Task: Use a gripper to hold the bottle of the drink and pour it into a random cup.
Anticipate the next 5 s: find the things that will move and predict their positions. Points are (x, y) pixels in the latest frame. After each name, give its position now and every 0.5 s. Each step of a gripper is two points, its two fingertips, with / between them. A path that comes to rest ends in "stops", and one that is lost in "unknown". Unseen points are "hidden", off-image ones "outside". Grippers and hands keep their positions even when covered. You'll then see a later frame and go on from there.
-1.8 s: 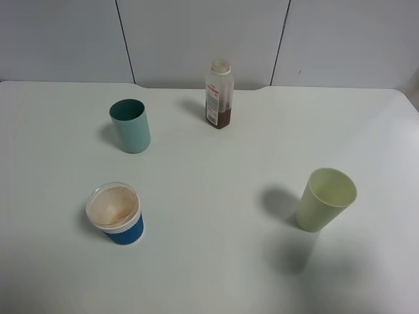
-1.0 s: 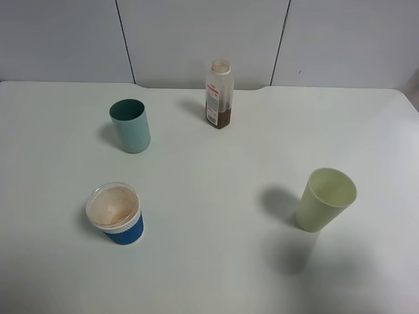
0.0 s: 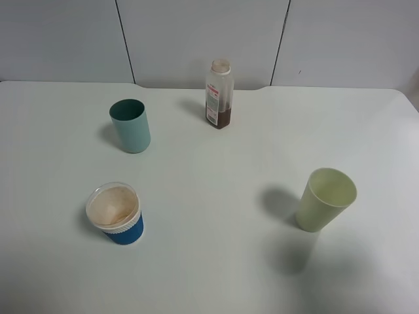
black gripper: outside outside outside outside outside outside outside (306, 118)/(308, 113) (300, 113)/(302, 108) (290, 105)/(292, 100) (279, 109)/(281, 104)

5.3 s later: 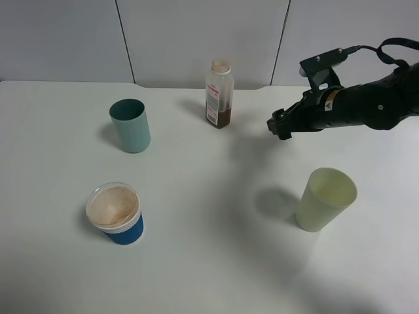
clear plastic drink bottle: (219, 95) (219, 95) (219, 95) (219, 95) (219, 95) (219, 95) (219, 95) (220, 94) (214, 85) (198, 68) (183, 52)
black gripper: (268, 126)/(270, 121) (248, 120)/(251, 116) (228, 119)/(231, 115) (208, 117)/(212, 113) (205, 113)/(214, 109) (202, 107)/(222, 101) (204, 101)/(229, 94) (211, 97)/(229, 92) (204, 89)/(222, 83) (188, 74)/(207, 67) (171, 59)/(192, 51)

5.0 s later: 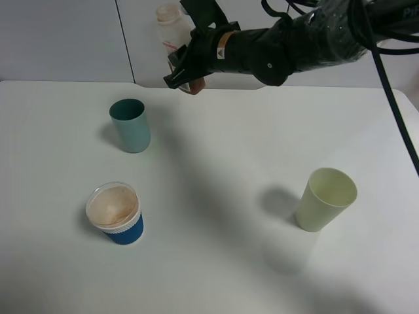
clear plastic drink bottle: (181, 50) (137, 37) (113, 46) (104, 62) (107, 76) (111, 89) (103, 105) (116, 121) (119, 123) (117, 126) (116, 128)
black gripper: (170, 58)/(191, 50) (130, 48)/(149, 35) (111, 59)/(129, 38) (101, 77)/(118, 50) (106, 91)/(119, 61) (111, 105)/(119, 72) (106, 121)/(108, 87) (122, 135)/(116, 101) (129, 134)/(116, 102) (131, 134)/(110, 104) (132, 133)/(108, 107)

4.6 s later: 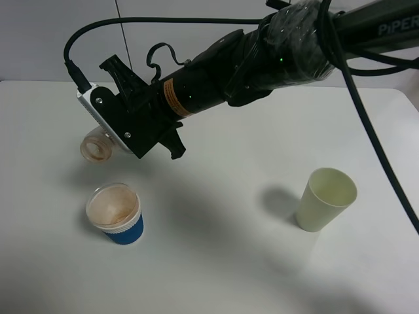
clear plastic drink bottle: (117, 126) (116, 128) (115, 129) (112, 132) (107, 135) (108, 135) (109, 134) (110, 133) (110, 132) stops
black gripper: (131, 133)/(109, 105) (132, 133)/(107, 108) (133, 132)/(105, 111) (130, 134)/(101, 114) (126, 137)/(97, 116) stops

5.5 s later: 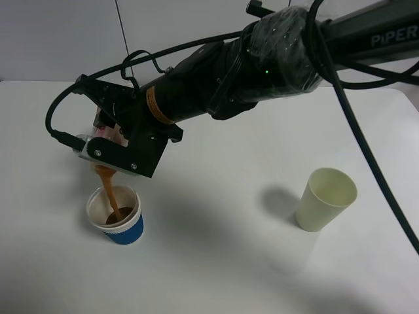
clear plastic drink bottle: (110, 129) (107, 130) (104, 130) (102, 128) (97, 126) (93, 125) (91, 124) (89, 124) (88, 123) (87, 121) (93, 102)
black gripper: (129, 125)/(94, 116) (126, 126)/(90, 118) (124, 126)/(86, 120) (122, 125)/(83, 121) (117, 123)/(77, 121) (114, 121)/(73, 121) (112, 121)/(71, 121) (111, 120)/(69, 122) (109, 119)/(67, 121) (109, 121)/(74, 111) (107, 113)/(97, 85)

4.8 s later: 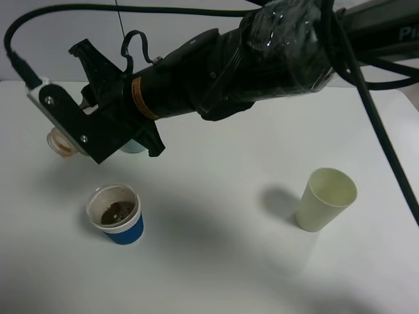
clear plastic drink bottle: (88, 119) (101, 75) (145, 36) (188, 59) (223, 84) (230, 100) (243, 103) (277, 108) (279, 109) (280, 109) (286, 110)
black gripper: (109, 123)/(84, 99) (104, 95)/(118, 64) (132, 42)/(158, 30) (175, 66)/(199, 57) (211, 91)/(234, 82) (218, 106)/(240, 98) (231, 107)/(253, 101) (265, 112)/(288, 109) (268, 112)/(290, 109) (268, 112)/(291, 109) (274, 113)/(296, 111)

